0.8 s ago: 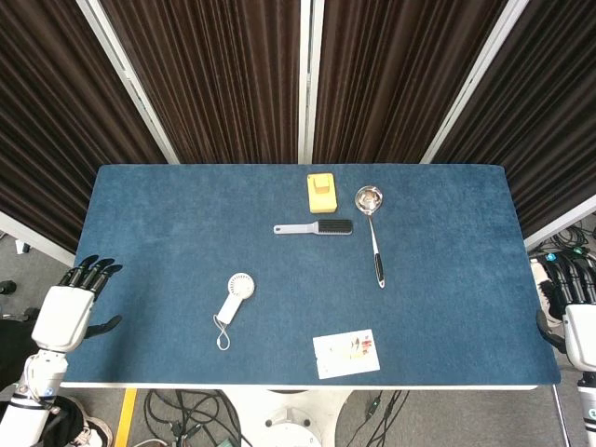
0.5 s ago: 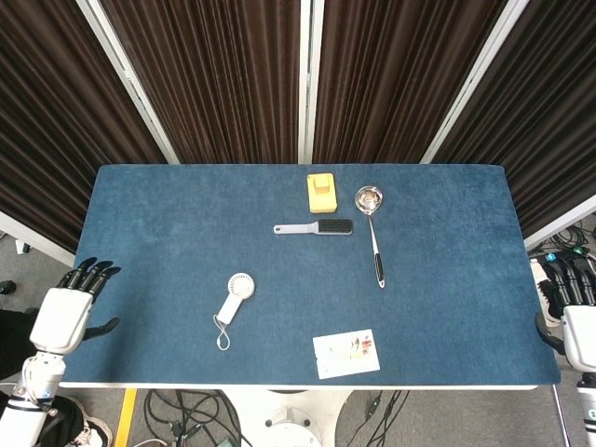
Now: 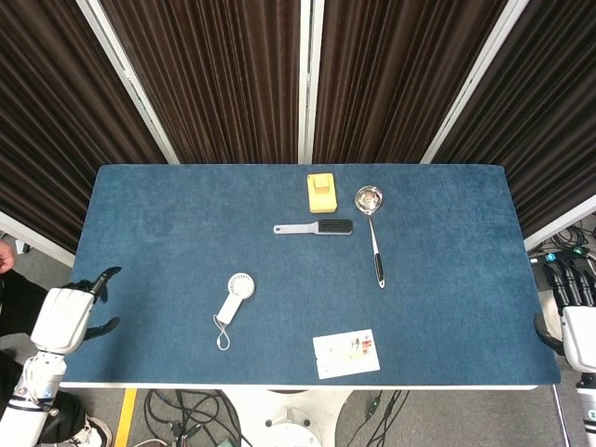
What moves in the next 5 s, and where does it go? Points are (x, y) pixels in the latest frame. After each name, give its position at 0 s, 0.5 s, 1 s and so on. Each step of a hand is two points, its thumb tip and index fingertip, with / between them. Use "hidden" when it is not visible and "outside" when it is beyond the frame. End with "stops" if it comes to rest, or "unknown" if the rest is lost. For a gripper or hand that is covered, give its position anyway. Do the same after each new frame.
left robot hand: (118, 318)/(121, 268) (151, 325)/(161, 285) (180, 330)/(197, 298) (195, 328)/(214, 299) (210, 327)/(230, 300) (213, 325)/(232, 298) (214, 324)/(234, 297) (215, 324)/(234, 298) (217, 325)/(236, 300) (210, 318)/(229, 290) (172, 308)/(185, 275)

